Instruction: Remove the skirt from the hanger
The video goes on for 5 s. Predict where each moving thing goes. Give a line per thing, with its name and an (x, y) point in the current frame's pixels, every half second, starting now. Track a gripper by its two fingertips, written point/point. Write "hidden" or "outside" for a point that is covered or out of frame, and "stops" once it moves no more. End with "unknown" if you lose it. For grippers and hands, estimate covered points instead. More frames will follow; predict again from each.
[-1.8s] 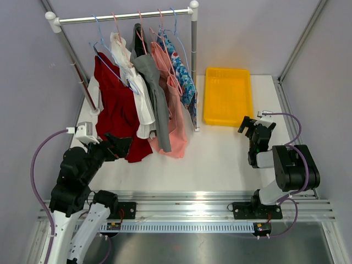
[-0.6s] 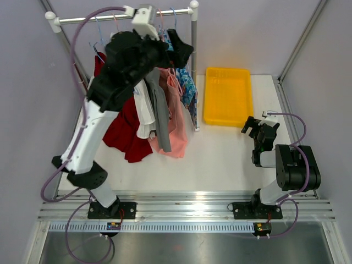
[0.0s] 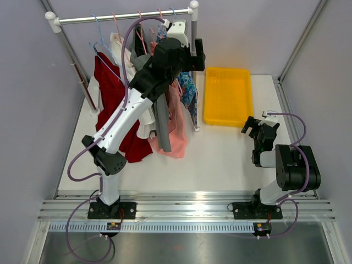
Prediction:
blue floral skirt: (180, 76) (183, 77) (182, 82) (179, 89) (182, 87) (184, 81) (181, 77) (221, 105) (245, 109) (233, 103) (222, 96)
blue wire hanger: (177, 51) (182, 49) (178, 46) (172, 48) (177, 48) (177, 45) (170, 42) (161, 48) (162, 49) (168, 46) (175, 44)
robot's left gripper: (182, 56)/(204, 57) (190, 61)/(197, 61) (184, 56)/(184, 56) (171, 58)/(171, 58) (188, 55)/(188, 55) (181, 51)/(181, 51) (172, 49)/(173, 49) (147, 56)/(147, 56) (164, 54)/(164, 54) (164, 46)/(164, 46) (176, 42)/(176, 42)
robot's right gripper: (247, 122)/(264, 126) (248, 122)/(265, 126) (254, 95)/(272, 102) (214, 95)/(228, 97) (171, 120)/(194, 113) (184, 124)/(192, 122) (202, 129)/(202, 129) (244, 113)/(244, 113) (258, 44)/(258, 44) (241, 44)/(246, 46) (228, 115)/(244, 122)

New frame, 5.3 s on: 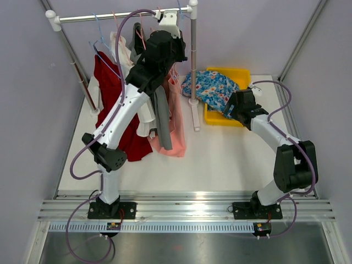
blue wire hanger: (179, 42) (184, 44) (187, 46) (188, 46) (188, 46) (186, 47) (186, 48) (186, 47) stops
salmon pink skirt: (167, 107) (167, 107) (167, 107) (167, 107) (168, 107) (168, 105) (170, 105) (175, 111) (171, 126) (166, 133) (177, 119)
pink wire hanger: (166, 53) (166, 53) (166, 53) (166, 53) (166, 53) (165, 52) (165, 52) (166, 55) (163, 60) (167, 64) (164, 67)
robot's left gripper: (185, 45)/(185, 45) (203, 62)/(205, 62) (186, 62)/(205, 62) (156, 52)/(176, 50) (167, 57)/(177, 56) (168, 57)/(168, 57) (167, 51)/(167, 51) (166, 52)/(166, 52) (162, 59)/(162, 59) (167, 67)/(167, 67) (162, 65)/(163, 65)
robot's right gripper: (227, 111)/(243, 118) (230, 115)/(247, 123) (233, 118)/(251, 126) (234, 119)/(252, 127) (235, 121)/(252, 128) (230, 120)/(247, 126) (178, 108)/(199, 102) (160, 120)/(181, 114) (161, 127)/(161, 127) (156, 140)/(156, 140) (162, 150)/(162, 150)

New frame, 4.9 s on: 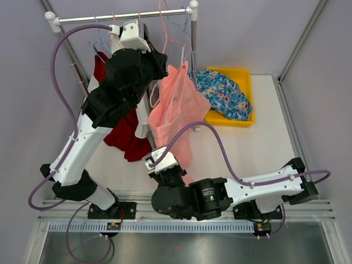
salmon pink skirt: (176, 116) (181, 129) (193, 136) (230, 120) (255, 76) (230, 94) (232, 98) stops
pink wire hanger: (168, 57) (153, 93) (145, 113) (148, 110) (152, 99) (156, 69) (164, 54) (167, 48) (173, 49) (183, 50) (176, 51)
robot's left gripper: (164, 55)/(165, 55) (150, 101)/(150, 101) (146, 108)/(146, 108) (148, 107)/(149, 107) (152, 96)/(152, 96) (155, 67)/(155, 67) (163, 55)/(163, 55) (166, 45)/(166, 45) (174, 52)/(175, 52) (146, 54)/(166, 52) (132, 49)/(151, 45)
robot's right gripper: (161, 151)/(161, 151) (182, 110)/(182, 110) (213, 136)/(213, 136) (256, 75)/(256, 75) (252, 29)/(252, 29) (236, 88)/(245, 90) (228, 115)/(245, 121) (226, 113)/(243, 119) (225, 115)/(242, 121) (228, 117)/(244, 124) (230, 122)/(247, 129)

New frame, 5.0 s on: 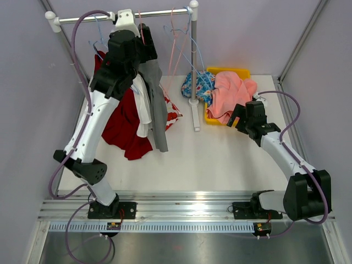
blue wire hanger: (188, 48) (186, 46) (186, 47) (186, 48) (185, 50) (187, 54) stops
grey skirt: (151, 87) (151, 87) (151, 87) (151, 87) (151, 91) (149, 102) (149, 109) (148, 112) (147, 118) stops
pink wire hanger: (144, 51) hidden hidden hidden hidden (142, 59) (143, 64) (142, 67) (141, 71) (142, 73) (143, 74)
white skirt with red flowers: (166, 112) (166, 112) (166, 112) (166, 111) (167, 111) (168, 112) (170, 113) (170, 114) (168, 117) (168, 119) (169, 121)
pink wire hanger: (159, 91) (159, 91) (159, 91) (159, 91) (160, 91) (162, 93) (164, 94) (163, 96) (161, 100) (162, 104) (164, 108)
robot's left gripper: (133, 48)/(152, 44) (139, 40)/(154, 37) (140, 39)/(145, 39) (146, 43)/(146, 43) (149, 44)/(149, 44) (143, 46)/(143, 46) (144, 57)/(145, 57) (141, 57)/(141, 57) (141, 66)/(141, 66) (136, 69)/(136, 69) (138, 65)/(138, 65)
robot's right gripper: (230, 122)/(247, 129) (229, 123)/(246, 130) (229, 123)/(246, 129) (229, 122)/(246, 129) (228, 114)/(245, 121) (183, 102)/(202, 97) (133, 139)/(153, 125) (147, 136)/(147, 136) (146, 165)/(146, 165) (144, 174)/(144, 174) (145, 174)/(145, 174)

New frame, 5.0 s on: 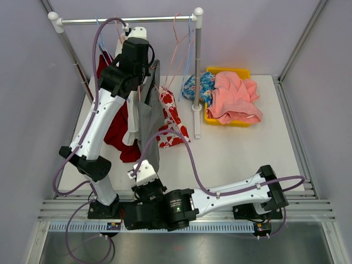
blue wire hanger: (187, 56) (188, 50) (190, 50) (189, 49) (187, 49) (187, 49) (190, 49) (186, 49) (185, 49) (185, 49) (189, 49)
pink wire hanger: (175, 56) (174, 51) stops
grey skirt: (149, 118) (143, 98) (141, 88) (138, 107) (138, 114) (139, 116) (139, 113) (138, 104) (123, 119) (113, 131) (113, 136)
pink wire hanger: (143, 74) (134, 48) (128, 45) (127, 61) (129, 73) (130, 74) (128, 68) (123, 53) (111, 71) (102, 84) (102, 87)
white skirt with red flowers: (169, 121) (163, 104) (158, 95) (162, 124) (165, 137) (168, 134) (165, 123) (161, 114) (149, 138) (146, 152) (161, 144)
pink wire hanger: (164, 108) (151, 78) (146, 72) (150, 99) (152, 111) (155, 112) (153, 104) (149, 89) (142, 106) (139, 117) (144, 113)
robot's left gripper: (138, 65)/(138, 65) (121, 33)/(122, 33) (117, 38)/(117, 38) (118, 63)/(118, 63) (129, 70)/(129, 70) (128, 70)/(128, 70) (119, 48)/(119, 48) (122, 47)/(122, 47) (98, 65)/(98, 65) (99, 76)/(99, 76) (102, 79)/(103, 79)
robot's right gripper: (144, 175)/(144, 175) (147, 240)/(147, 240) (140, 219)/(157, 201) (134, 165)/(157, 148) (109, 164)/(133, 146) (127, 157)/(127, 157) (116, 217)/(116, 217) (121, 215)/(141, 198) (130, 168)/(159, 152) (136, 139)/(163, 128) (123, 143)/(146, 133)

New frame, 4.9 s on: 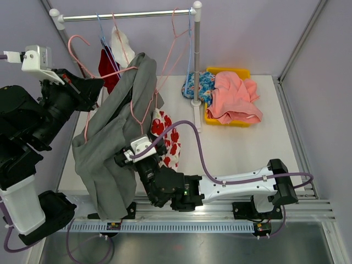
grey skirt: (113, 136) (111, 135) (108, 137) (134, 110) (148, 117) (151, 98) (159, 86) (158, 88) (156, 78) (163, 75) (156, 85)
pink wire hanger: (102, 87) (101, 86) (99, 88) (117, 88) (138, 87) (144, 60) (150, 51) (152, 52) (149, 33) (158, 41) (154, 47)
white skirt with red flowers: (162, 144) (151, 144) (151, 144) (166, 132) (173, 129) (194, 122) (209, 123) (194, 133) (207, 128) (199, 133) (201, 127)
pink wire hanger: (144, 113) (141, 114) (132, 119) (140, 101) (151, 106) (188, 84) (226, 77) (203, 89) (204, 89) (206, 90) (210, 82)
robot's left gripper: (102, 79)/(102, 79) (101, 77)/(101, 77) (99, 79)/(100, 79) (119, 86)/(120, 86) (139, 90)/(140, 90) (141, 51)/(142, 51) (149, 44)/(149, 44) (150, 47)/(151, 47) (148, 24)/(148, 24) (157, 36)/(158, 36) (146, 53)/(169, 56)
robot's right gripper: (123, 142)/(147, 131) (134, 152)/(146, 147) (143, 152)/(143, 152) (149, 138)/(149, 138) (170, 149)/(170, 149) (201, 127)/(201, 127) (224, 119)/(224, 119) (212, 129)/(212, 129) (212, 129)/(212, 129) (214, 129)/(214, 129) (219, 121)/(219, 121)

